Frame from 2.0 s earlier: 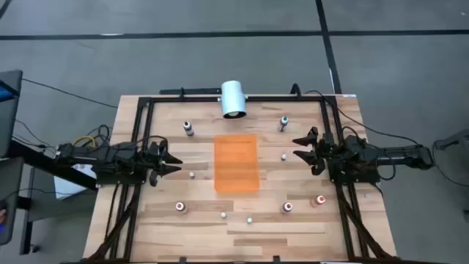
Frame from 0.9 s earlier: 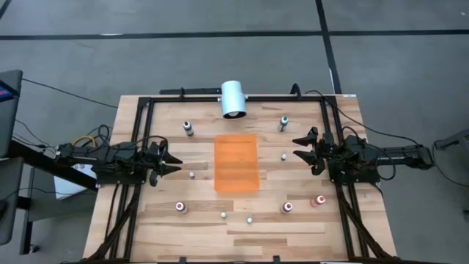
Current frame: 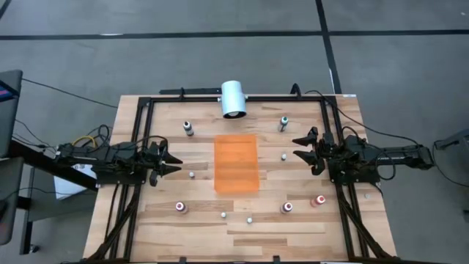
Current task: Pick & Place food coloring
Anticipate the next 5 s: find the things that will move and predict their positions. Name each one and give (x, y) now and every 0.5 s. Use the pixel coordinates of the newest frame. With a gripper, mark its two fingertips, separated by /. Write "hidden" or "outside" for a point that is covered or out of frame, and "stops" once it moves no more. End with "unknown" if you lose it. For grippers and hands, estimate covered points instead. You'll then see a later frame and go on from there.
robot's left gripper: (183, 164)/(181, 169) (182, 162)/(181, 167) (180, 148)/(179, 152) (182, 150)/(181, 154) stops
robot's right gripper: (293, 151)/(292, 142) (293, 151)/(292, 142) (298, 145)/(295, 137) (310, 129)/(307, 121) (298, 120)/(303, 112) (296, 116)/(304, 109) (288, 117)/(296, 111) (286, 115)/(295, 110) (281, 117)/(290, 111) (282, 119)/(291, 113) (282, 126)/(291, 120)

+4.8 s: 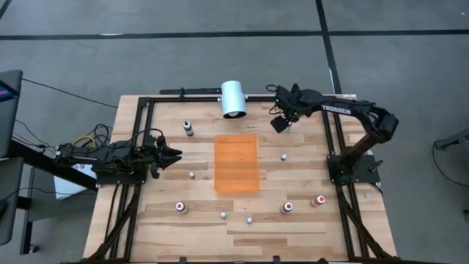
green food coloring bottle: (288, 125) (289, 124) (289, 124) (289, 123) (289, 122) hidden hidden hidden (256, 136) hidden hidden
robot's right gripper: (282, 123)/(291, 117) (284, 127)/(293, 121) (287, 128)/(293, 123) (285, 126)/(291, 122) (284, 126)/(290, 121) (283, 125)/(289, 120) (284, 125)/(289, 121) (275, 131)/(278, 125) (254, 141)/(255, 134) (249, 144)/(251, 138) (247, 145)/(250, 138)

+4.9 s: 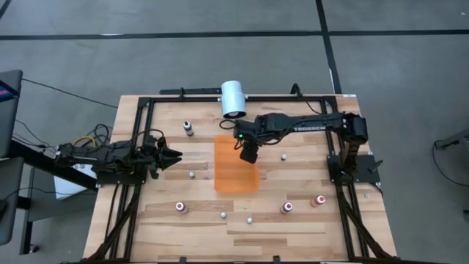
robot's left gripper: (182, 154)/(181, 158) (182, 154)/(182, 158) (182, 154)/(182, 158) (182, 154)/(182, 158) (182, 154)/(182, 158) (182, 149)/(182, 153) (179, 141)/(180, 145) (181, 137)/(183, 141) (185, 124)/(188, 127) (187, 113)/(191, 116) (186, 114)/(191, 115)
robot's right gripper: (248, 145)/(250, 139) (249, 146)/(251, 139) (248, 144)/(250, 137) (247, 146)/(251, 136) (252, 141)/(255, 131) (260, 132)/(264, 124) (271, 131)/(275, 124) (286, 125)/(291, 119) (292, 130)/(295, 124) (300, 132)/(302, 125) (304, 133)/(304, 126)

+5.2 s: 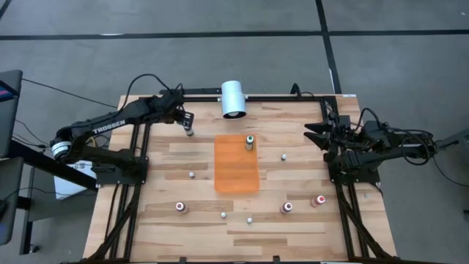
black food coloring bottle: (188, 128) (188, 128) (188, 128) (188, 128) (188, 128) (188, 128) (191, 122) (209, 129) (219, 136) (228, 141) (236, 143)
robot's left gripper: (180, 114)/(185, 115) (180, 116)/(188, 118) (183, 120)/(191, 122) (187, 124)/(195, 127) (187, 126)/(195, 129) (188, 126)/(193, 128) (190, 119)/(195, 121) (207, 119)/(212, 123) (215, 134)/(219, 138) (229, 136)/(233, 141) (237, 134)/(242, 139)

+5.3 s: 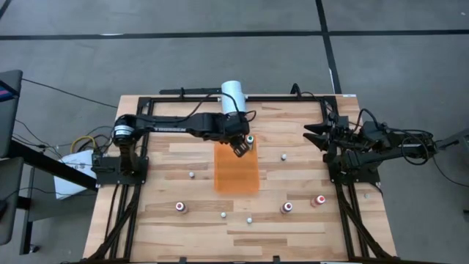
robot's left gripper: (237, 134)/(241, 139) (237, 133)/(242, 138) (239, 137)/(243, 142) (240, 139)/(244, 144) (241, 139)/(245, 144) (240, 139)/(245, 144) (238, 133)/(245, 142) (217, 132)/(224, 143) (213, 146)/(222, 157) (183, 175)/(195, 182) (164, 202)/(177, 207)

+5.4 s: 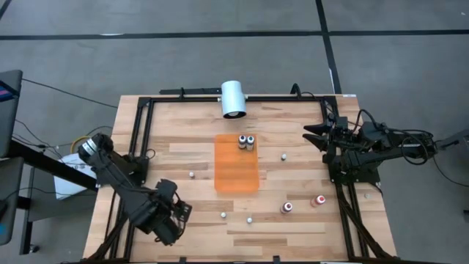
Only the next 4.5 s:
robot's left gripper: (164, 197)/(178, 202) (172, 200)/(185, 204) (174, 202)/(187, 206) (177, 207)/(189, 210) (176, 206)/(188, 210) (176, 205)/(189, 209) (175, 203)/(188, 207) (175, 204)/(184, 207) (177, 204)/(184, 206) (172, 197)/(180, 200)

